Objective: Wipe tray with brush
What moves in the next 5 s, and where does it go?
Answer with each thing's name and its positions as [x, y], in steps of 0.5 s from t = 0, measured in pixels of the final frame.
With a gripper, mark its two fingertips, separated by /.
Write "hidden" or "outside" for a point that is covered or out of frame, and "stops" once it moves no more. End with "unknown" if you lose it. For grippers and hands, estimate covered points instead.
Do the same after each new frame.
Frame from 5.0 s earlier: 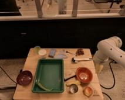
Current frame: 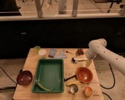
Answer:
robot gripper: [87, 67]/[87, 62] [87, 67]/[86, 62] [87, 67]/[86, 62] [87, 67]/[85, 62] [86, 67]/[85, 62] [86, 67]/[84, 61] [86, 67]/[84, 61] [86, 67]/[83, 61] [85, 67]/[83, 61] stops

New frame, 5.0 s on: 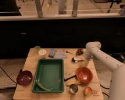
robot gripper: [85, 67]/[82, 61] [85, 67]/[83, 61] [86, 67]/[83, 61] [86, 67]/[83, 61] [87, 67]/[84, 61] [87, 67]/[84, 61] [88, 67]/[85, 61] [88, 67]/[85, 61] stops

